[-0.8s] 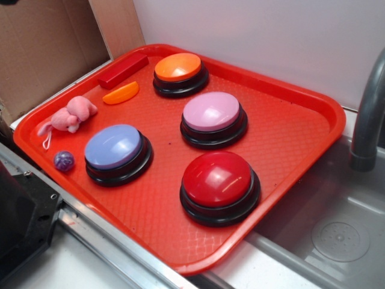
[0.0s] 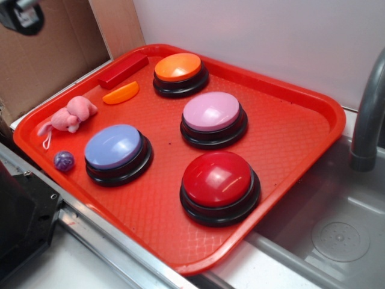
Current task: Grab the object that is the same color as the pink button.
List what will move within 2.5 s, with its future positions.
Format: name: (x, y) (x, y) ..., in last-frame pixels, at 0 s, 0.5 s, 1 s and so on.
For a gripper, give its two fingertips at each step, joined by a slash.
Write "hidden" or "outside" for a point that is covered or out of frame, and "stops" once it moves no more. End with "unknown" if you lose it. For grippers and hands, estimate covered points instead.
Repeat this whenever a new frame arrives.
robot's right gripper: (4, 15)/(38, 27) (30, 52)/(73, 60) (42, 79)/(86, 81) (52, 102)/(94, 104) (60, 114)/(99, 116) (63, 113)/(89, 116)

